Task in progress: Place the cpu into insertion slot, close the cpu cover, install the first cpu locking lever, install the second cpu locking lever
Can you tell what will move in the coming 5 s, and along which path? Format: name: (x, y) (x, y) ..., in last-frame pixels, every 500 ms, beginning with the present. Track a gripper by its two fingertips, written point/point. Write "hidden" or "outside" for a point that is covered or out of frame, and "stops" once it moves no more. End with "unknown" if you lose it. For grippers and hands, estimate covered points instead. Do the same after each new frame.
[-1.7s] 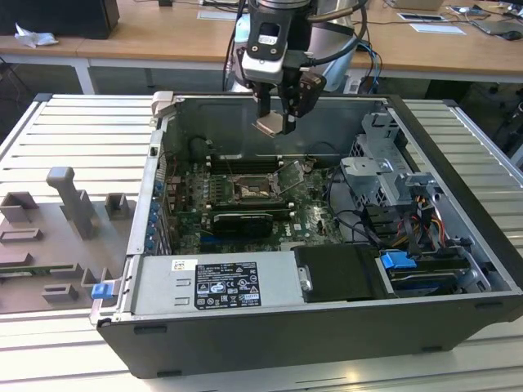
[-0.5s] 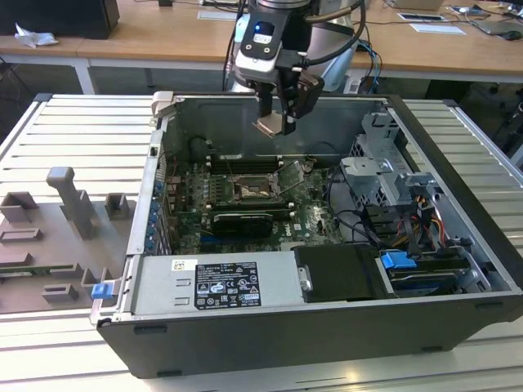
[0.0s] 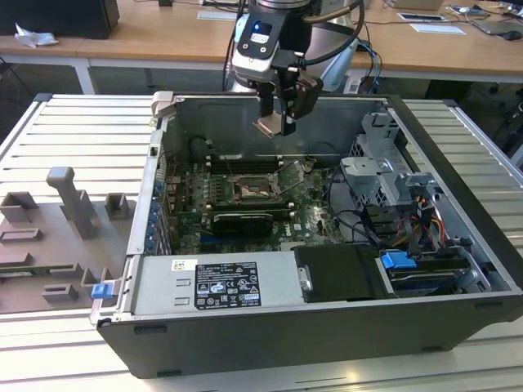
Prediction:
gripper: (286, 135)/(267, 121) (286, 136)/(268, 121) (286, 137)/(269, 122) (285, 138)/(270, 122) (285, 138)/(270, 123) (285, 139)/(270, 124) (285, 141)/(270, 126) (285, 143)/(269, 127) stops

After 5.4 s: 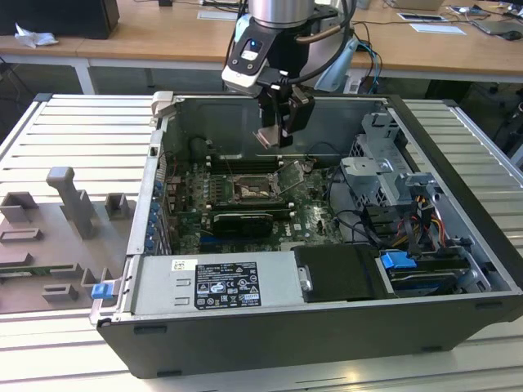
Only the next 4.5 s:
silver cpu chip: (271, 136) (271, 137) (271, 139) (271, 140) (271, 141) (271, 142) (271, 143) (271, 145) (270, 147) (270, 151)
gripper: (284, 148)/(269, 132) (283, 150)/(269, 134) (283, 151)/(269, 135) (283, 152)/(269, 136) (283, 153)/(269, 137) (283, 154)/(269, 138) (283, 155)/(269, 139) (282, 156)/(269, 140) (282, 159)/(269, 143) (280, 164)/(271, 147)

